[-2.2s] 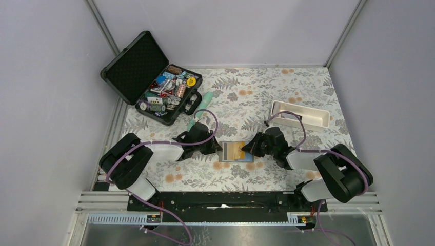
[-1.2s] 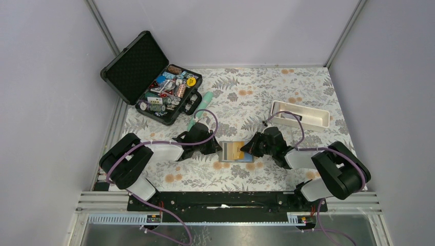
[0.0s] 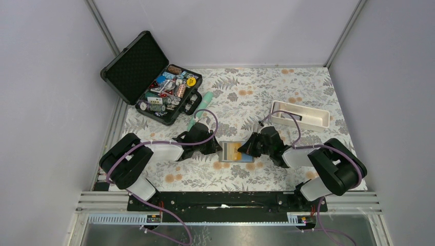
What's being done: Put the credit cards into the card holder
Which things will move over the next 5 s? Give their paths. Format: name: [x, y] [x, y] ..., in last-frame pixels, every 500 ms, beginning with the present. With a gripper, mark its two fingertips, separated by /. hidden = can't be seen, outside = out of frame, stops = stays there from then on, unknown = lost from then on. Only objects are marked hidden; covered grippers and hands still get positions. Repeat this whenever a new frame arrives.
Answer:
grey card holder with blue sleeves: [237, 152] [237, 152] [237, 152] [243, 154] [251, 156] [253, 157] [252, 157] [252, 157] stops
gold credit card: [236, 152] [234, 152] [232, 152] [238, 154] [247, 156] [249, 157] [247, 157] [246, 156] [244, 156] stops
robot's left gripper: [220, 150]/[222, 149] [220, 150]/[222, 149] [219, 150]/[222, 150] [216, 153]/[220, 153] [217, 152]/[222, 151] [224, 155]/[229, 153] [229, 159]/[234, 158] [231, 161]/[235, 160] [233, 161]/[235, 160] [233, 161]/[234, 160] [228, 159]/[233, 158]
robot's right gripper: [239, 150]/[239, 150] [235, 150]/[235, 150] [234, 150]/[235, 150] [235, 150]/[242, 151] [240, 153]/[250, 154] [241, 154]/[254, 154] [244, 157]/[254, 158] [244, 157]/[251, 158] [242, 157]/[248, 158] [241, 157]/[247, 158] [243, 153]/[251, 153]

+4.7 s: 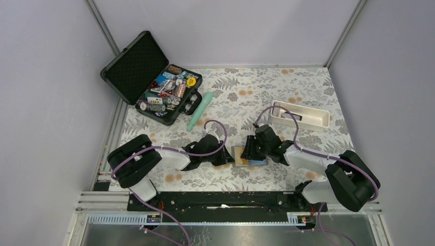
robot's left gripper: [232, 161]/[234, 160] [217, 151]/[231, 148] [175, 116]/[192, 112] [160, 119]/[178, 113] [154, 119]/[172, 113] stops
robot's right gripper: [241, 156]/[246, 157] [242, 138]/[257, 137] [263, 116]/[281, 118] [267, 103]/[284, 106] [265, 107]/[281, 109] [264, 105]/[279, 108] [265, 104]/[279, 107] [266, 105]/[281, 108] [265, 110]/[279, 112] [265, 108]/[278, 110] [268, 107]/[277, 109]

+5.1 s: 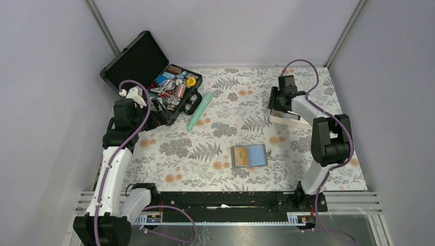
gold credit card with black stripe: hidden hidden [275, 109] [279, 106] [271, 110] [245, 122] [237, 122] [236, 124] [240, 137] [243, 149] [245, 156]
robot's left gripper: [153, 121]/[171, 114] [154, 122]/[172, 116] [155, 122]/[172, 116] [157, 123]/[173, 117] [191, 123]/[205, 123] [220, 123]/[229, 127] [229, 124]/[233, 126] [234, 126]/[234, 126] [235, 138]/[235, 138] [245, 159]/[245, 159] [244, 159]/[245, 159]
robot's right gripper: [269, 107]/[277, 109] [272, 108]/[275, 108] [275, 108]/[275, 108] [282, 106]/[282, 106] [274, 108]/[274, 108] [244, 121]/[244, 121] [238, 121]/[238, 121] [237, 122]/[237, 122] [248, 130]/[262, 132] [260, 149]/[274, 151] [264, 150]/[269, 151]

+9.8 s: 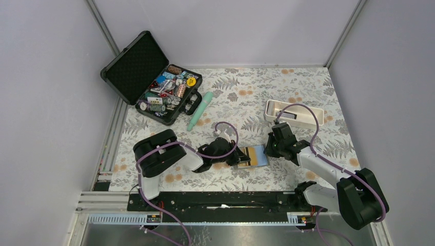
grey card holder with blue sleeves: [251, 156] [250, 157] [247, 157] [243, 157] [240, 156] stops
gold credit card: [243, 158] [242, 158] [239, 157] [235, 157] [232, 156] stops
gold credit card with black stripe: [251, 156] [252, 157] [250, 157] [246, 157] [243, 156] stops
robot's left gripper: [249, 159]/[250, 159] [249, 160]/[253, 158] [246, 159]/[255, 157] [242, 158]/[253, 157] [239, 159]/[250, 157] [238, 158]/[250, 157] [239, 158]/[252, 157] [234, 156]/[251, 157] stops

